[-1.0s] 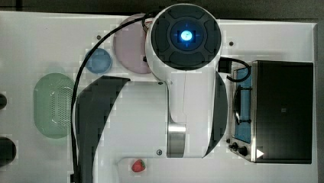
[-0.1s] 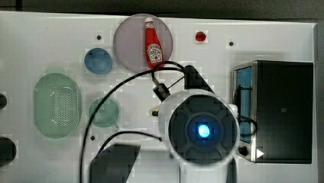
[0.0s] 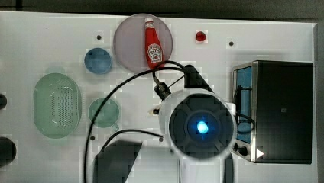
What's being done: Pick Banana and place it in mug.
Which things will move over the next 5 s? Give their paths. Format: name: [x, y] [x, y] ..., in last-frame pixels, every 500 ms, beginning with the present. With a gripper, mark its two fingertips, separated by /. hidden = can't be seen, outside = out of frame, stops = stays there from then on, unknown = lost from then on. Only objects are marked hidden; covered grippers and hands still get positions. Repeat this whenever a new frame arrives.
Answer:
yellow peeled toy banana: [164, 110] [164, 110] [164, 110] [164, 110] [164, 109] [166, 103] [168, 98] hidden [102, 109] hidden [104, 114]
gripper: [183, 121]/[163, 95] [177, 118]/[160, 103] [176, 118]/[158, 107] [170, 114]/[156, 107] [167, 114]/[158, 110] [173, 109]/[164, 105] [173, 103]/[160, 97] [117, 115]/[105, 114] [95, 122]/[83, 120] [94, 116]/[83, 113] [107, 126]/[91, 118]

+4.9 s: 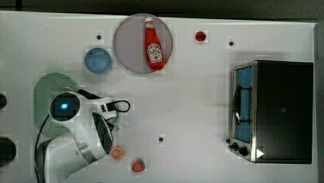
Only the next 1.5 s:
gripper: [103, 125]/[90, 119] [109, 122]/[89, 111] [121, 106]/[98, 89] [180, 116]/[160, 85]

